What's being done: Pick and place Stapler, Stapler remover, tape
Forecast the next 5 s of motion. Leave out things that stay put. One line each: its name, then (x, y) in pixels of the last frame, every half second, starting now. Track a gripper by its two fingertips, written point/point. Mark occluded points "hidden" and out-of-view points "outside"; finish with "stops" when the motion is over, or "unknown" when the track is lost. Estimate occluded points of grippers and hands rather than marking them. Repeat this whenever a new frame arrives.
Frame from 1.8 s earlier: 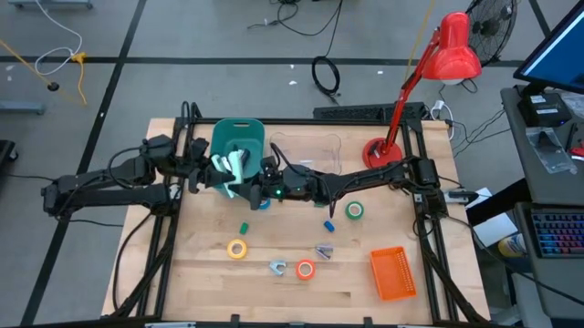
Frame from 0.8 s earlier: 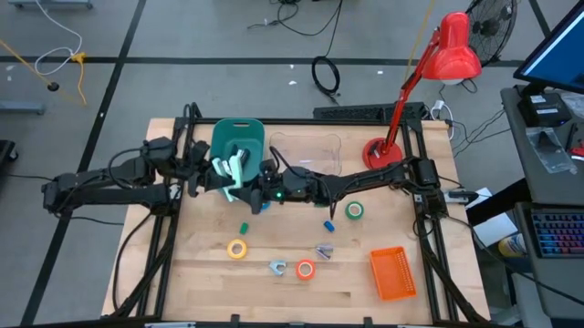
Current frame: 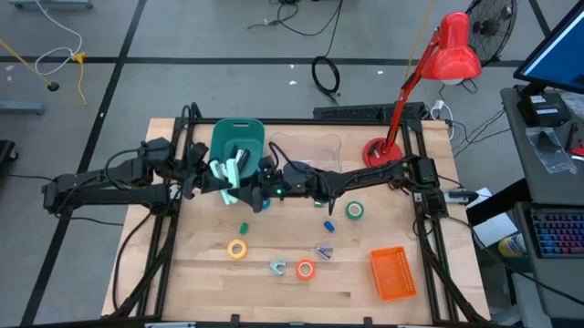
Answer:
robot's left gripper: (235, 181)/(232, 185) (230, 180)/(227, 184) (227, 185)/(224, 189) (234, 186)/(231, 190) (234, 186)/(231, 190) (236, 189)/(234, 192) (240, 189)/(237, 193) (238, 192)/(235, 196) (239, 191)/(237, 194) (244, 193)/(241, 196) (239, 188)/(238, 191)
robot's right gripper: (228, 189)/(232, 182) (229, 188)/(233, 180) (231, 177)/(233, 172) (231, 173)/(232, 172) (232, 172)/(232, 172) (231, 172)/(231, 172) (231, 173)/(231, 173) (235, 167)/(235, 167) (241, 169)/(241, 169) (237, 174)/(237, 174) (263, 170)/(263, 170)

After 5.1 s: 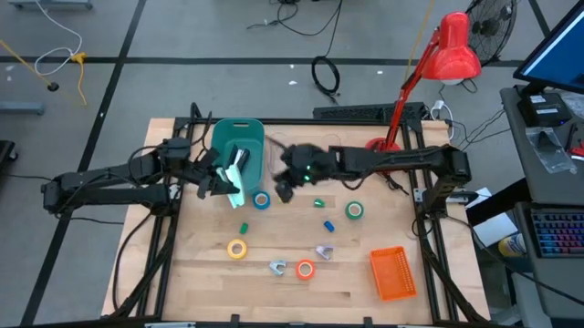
mint green stapler: (232, 185) (244, 170) (243, 155) (240, 151) (245, 159) (246, 163) (245, 164) (241, 158) stops
black stapler: (235, 165) (235, 165) (235, 165) (235, 165) (235, 165) (234, 165) (232, 165) (226, 162) (221, 160) stops
robot's left gripper: (240, 187)/(239, 190) (250, 174)/(251, 176) (250, 155)/(253, 157) (243, 153)/(248, 154) (247, 164)/(251, 165) (248, 169)/(252, 170) (243, 171)/(247, 172) (238, 160)/(243, 162) (236, 159)/(241, 161) (238, 165)/(243, 166) (239, 165)/(243, 167)
robot's right gripper: (275, 179)/(275, 179) (314, 197)/(314, 197) (326, 192)/(326, 192) stops

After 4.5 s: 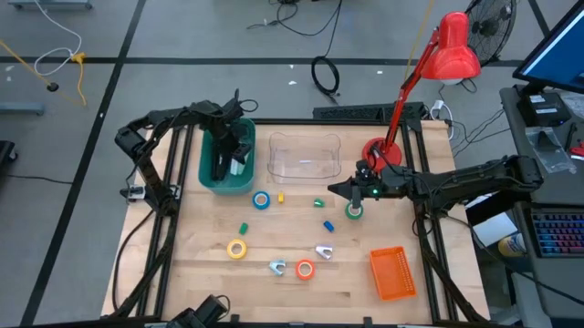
robot's left gripper: (238, 165)/(243, 166) (239, 165)/(243, 167) (233, 161)/(243, 166) (235, 157)/(242, 161) (235, 157)/(241, 161) (236, 159)/(241, 162) (230, 151)/(236, 155) (229, 150)/(235, 155) (230, 155)/(236, 159) stops

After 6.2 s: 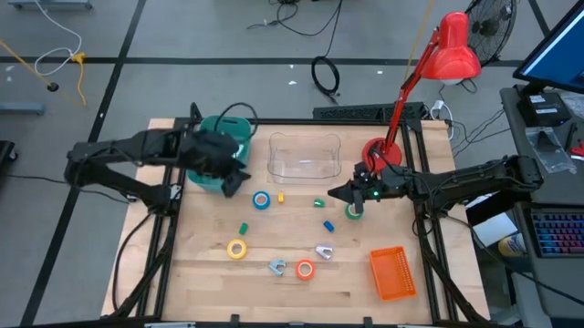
robot's left gripper: (246, 167)/(251, 176) (258, 205)/(260, 216) (256, 227)/(257, 237) (240, 228)/(240, 238) (229, 216)/(228, 226) (226, 206)/(225, 215) (222, 195)/(221, 204) stops
robot's right gripper: (327, 193)/(327, 193) (328, 202)/(328, 202) (328, 202)/(328, 202) (329, 205)/(329, 205) (330, 205)/(330, 205) (345, 210)/(345, 210) (363, 213)/(363, 212) (357, 204)/(362, 198) (356, 209)/(362, 204) stops

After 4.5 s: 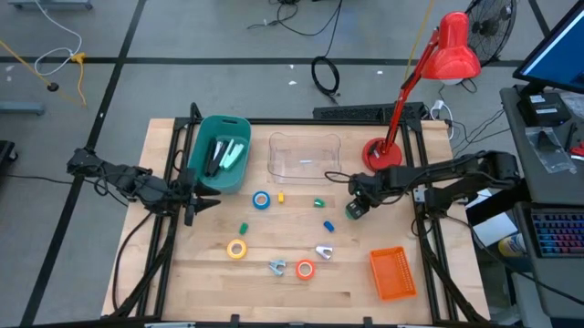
green tape roll: (354, 210) (354, 212) (351, 214) (343, 202) (329, 182) (314, 160) (314, 149) (316, 153) (317, 160) stops
robot's right gripper: (358, 208)/(364, 204) (360, 209)/(363, 207) (351, 213)/(352, 212) (338, 200)/(337, 199) (323, 172)/(323, 170) (315, 154)/(316, 153) (316, 144)/(318, 142) (320, 150)/(321, 149) (319, 157)/(320, 155) stops

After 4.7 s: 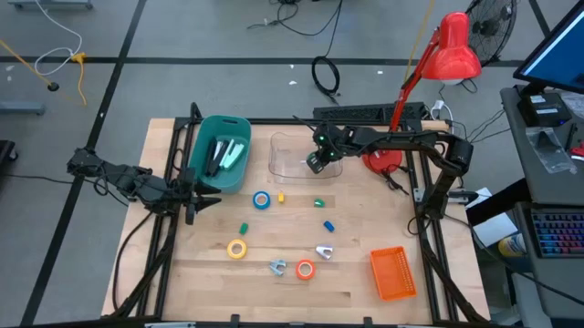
robot's left gripper: (222, 192)/(222, 200) (222, 192)/(222, 200) (222, 192)/(222, 200) (222, 192)/(222, 200) (222, 192)/(222, 200) (222, 191)/(223, 199) (228, 199)/(228, 207) (239, 203)/(242, 212) (255, 214)/(257, 224) (266, 197)/(267, 207) (266, 199)/(267, 208)
robot's right gripper: (316, 158)/(319, 155) (319, 159)/(322, 157) (318, 161)/(321, 159) (317, 161)/(322, 157) (306, 151)/(310, 146) (333, 158)/(333, 157) (352, 164)/(352, 164) stops

